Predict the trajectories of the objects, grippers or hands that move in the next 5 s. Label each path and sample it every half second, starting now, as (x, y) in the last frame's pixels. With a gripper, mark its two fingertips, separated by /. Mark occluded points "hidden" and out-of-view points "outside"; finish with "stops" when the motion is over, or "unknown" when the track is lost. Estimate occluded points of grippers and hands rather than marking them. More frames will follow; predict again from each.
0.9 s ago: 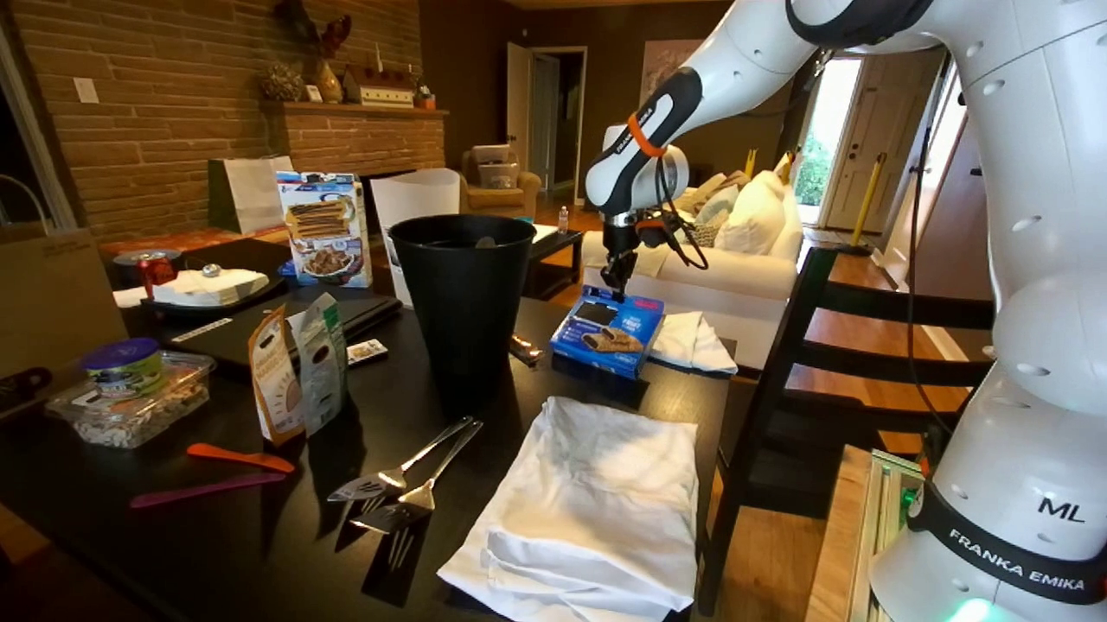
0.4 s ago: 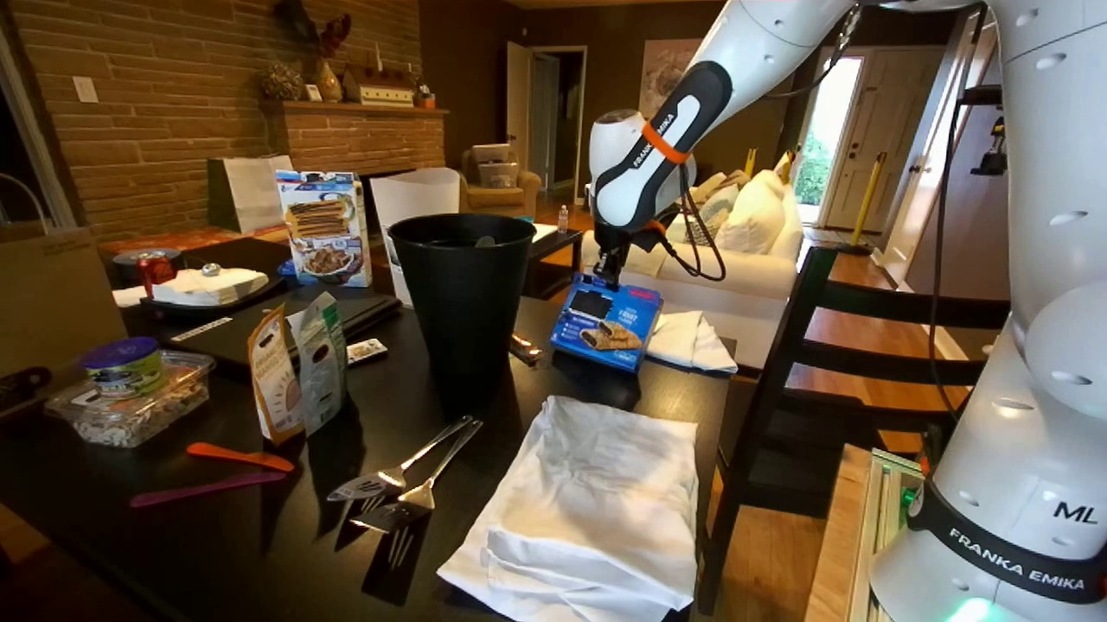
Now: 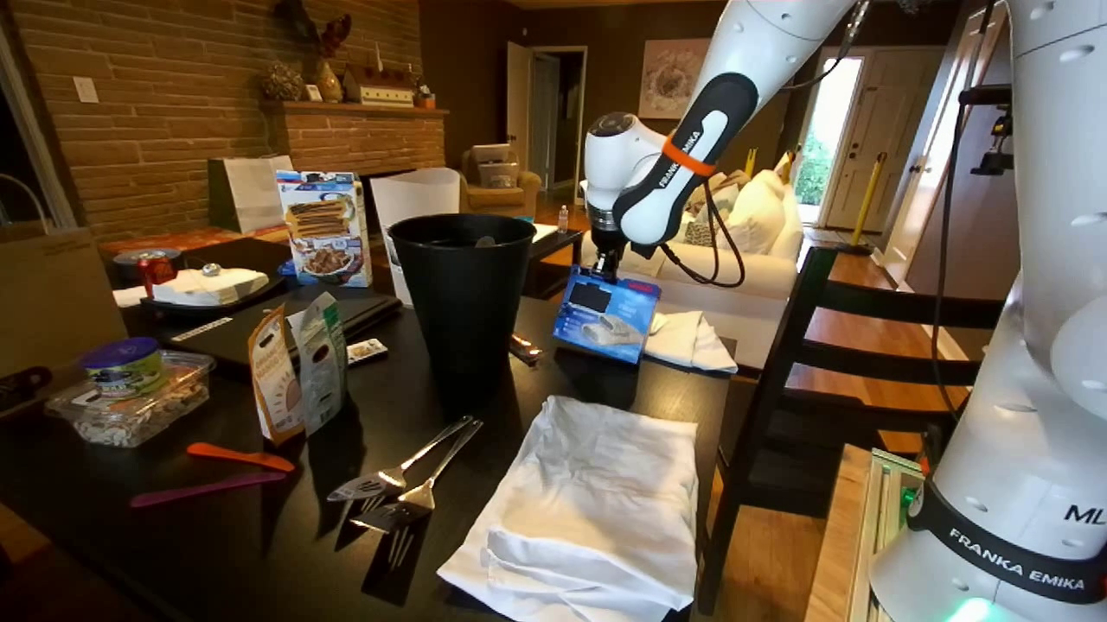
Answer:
gripper: (610, 280)/(610, 280) (610, 277)/(610, 277) (609, 277)/(609, 277) (603, 273)/(603, 274) (602, 278)/(601, 278) (605, 284)/(605, 284) (606, 289)/(605, 289) (607, 289)/(607, 290) (607, 290)/(607, 291) (608, 290)/(608, 294) (609, 279)/(606, 306)

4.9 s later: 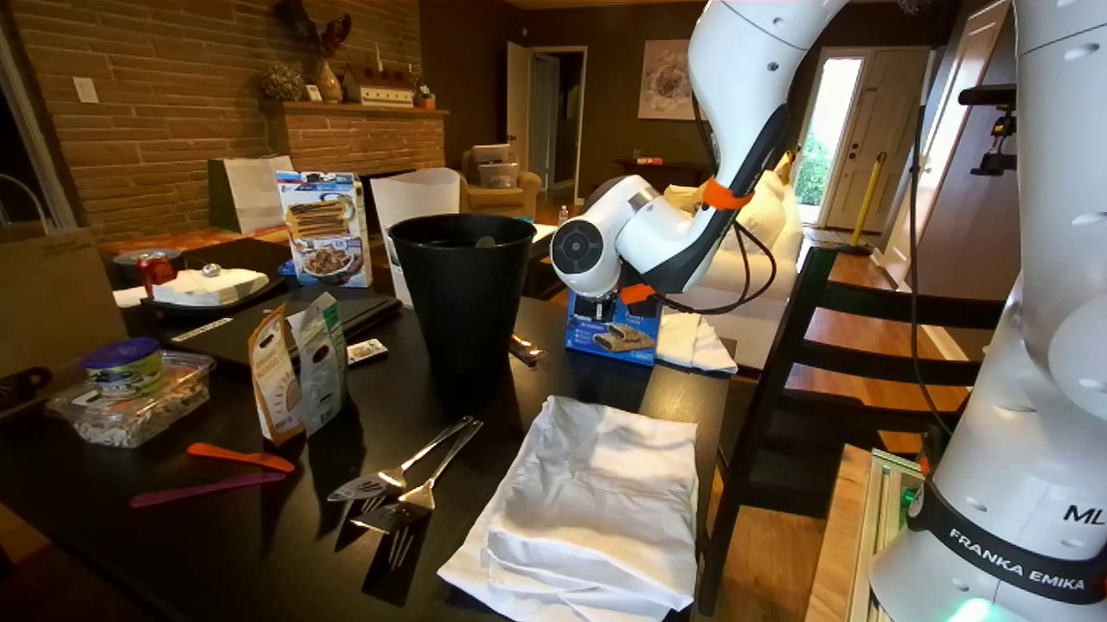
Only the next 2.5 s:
gripper: (609, 280)/(606, 304) (609, 271)/(604, 313) (607, 256)/(600, 298) (604, 215)/(591, 256) (617, 215)/(598, 247) (617, 193)/(595, 220)

